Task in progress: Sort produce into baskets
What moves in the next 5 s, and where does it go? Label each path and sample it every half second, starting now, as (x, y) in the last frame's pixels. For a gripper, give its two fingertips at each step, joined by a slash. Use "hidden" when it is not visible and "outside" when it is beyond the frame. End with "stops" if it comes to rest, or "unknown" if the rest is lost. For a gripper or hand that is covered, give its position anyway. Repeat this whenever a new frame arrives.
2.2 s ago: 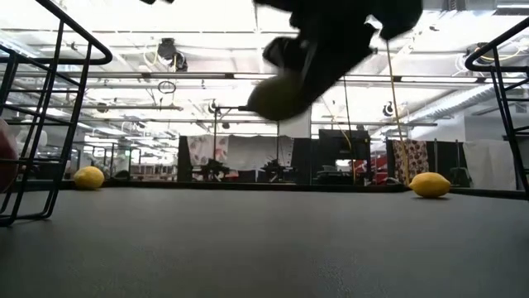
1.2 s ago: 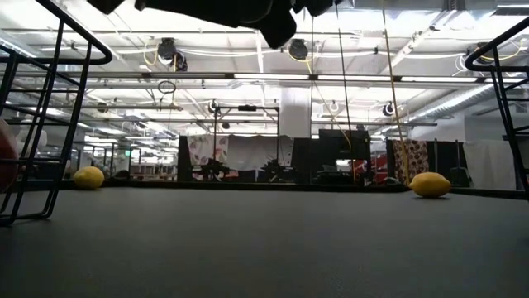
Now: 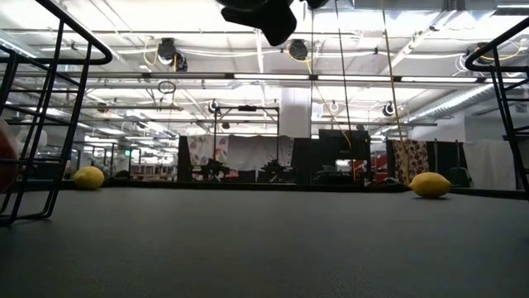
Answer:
left gripper: outside outside outside outside outside (154, 22)/(149, 0) (162, 29)/(159, 0) (164, 31)/(161, 0) (164, 31)/(161, 0) (169, 35)/(166, 0) (174, 40)/(171, 0)
right gripper: (231, 0)/(222, 12) outside outside outside (383, 126)/(375, 115) (405, 160)/(405, 153) (428, 178)/(425, 173) (433, 186)/(429, 179) (436, 186)/(432, 180) (434, 183)/(426, 177) (431, 180)/(418, 173)

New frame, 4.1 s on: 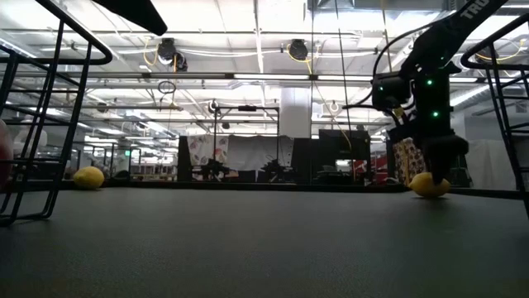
yellow lemon: (430, 185) (425, 185) (421, 185) (417, 185) (417, 185) (413, 181) (378, 140) (350, 52) hidden hidden (346, 0)
left gripper: (164, 31)/(161, 0) (170, 36)/(167, 0) (176, 41)/(172, 0) (181, 46)/(178, 0) (180, 47)/(177, 0) (180, 48)/(177, 0) (181, 48)/(178, 0) outside outside outside outside
right gripper: (436, 185)/(432, 180) (434, 183)/(425, 176) (431, 180)/(417, 172) (428, 177)/(409, 169) (425, 190)/(408, 181) (420, 193)/(405, 184) (381, 147)/(381, 147) (348, 51)/(356, 61) outside outside (345, 0)/(330, 0)

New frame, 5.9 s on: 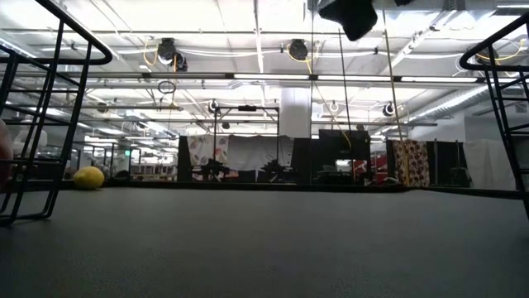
yellow lemon: (88, 178) (88, 178) (88, 178) (88, 178) (88, 178) (88, 178) (88, 178) (88, 178) (88, 178) (93, 176) (104, 170)
left gripper: outside outside outside outside (153, 114)/(142, 98) (124, 134)/(109, 116) (103, 168)/(84, 148) (97, 178)/(77, 160) (95, 183)/(73, 166) (97, 183)/(76, 168) (107, 178)/(90, 162)
right gripper: (364, 0)/(319, 14) (384, 0)/(334, 24) (385, 0)/(334, 23) (387, 1)/(336, 27) (397, 4)/(344, 41) (401, 6)/(347, 47) (401, 7)/(347, 47) (400, 6)/(346, 46) stops

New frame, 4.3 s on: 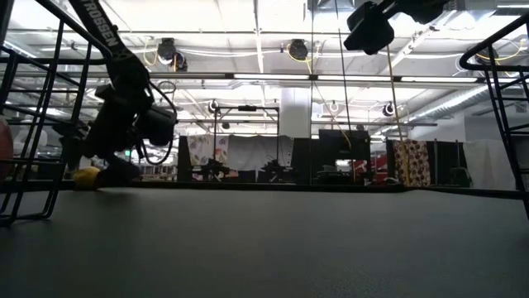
yellow lemon: (88, 178) (100, 172) (111, 167) (124, 135) (66, 50) hidden hidden hidden hidden hidden hidden
left gripper: (93, 185)/(71, 170) (103, 180)/(84, 164) (112, 175)/(98, 159) (123, 138)/(108, 128) (48, 29)/(62, 37) outside outside outside outside (217, 53)/(215, 50) (183, 86)/(182, 83)
right gripper: (397, 4)/(343, 44) (397, 4)/(343, 44) (397, 4)/(343, 44) (398, 5)/(344, 45) (399, 7)/(345, 46) (399, 7)/(345, 47) (393, 12)/(342, 50) outside outside (394, 54)/(395, 60) (410, 90)/(411, 95)

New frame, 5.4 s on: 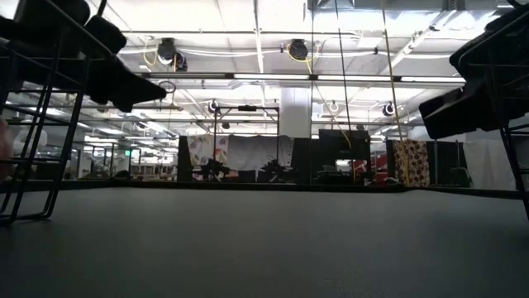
left gripper: (167, 95)/(165, 92) (158, 91)/(157, 87) (150, 87)/(148, 84) (143, 83)/(141, 80) (139, 79)/(138, 76) stops
right gripper: (419, 105)/(420, 109) (424, 99)/(424, 104) (428, 89)/(428, 93) (427, 73)/(428, 77) (425, 66)/(426, 70) stops

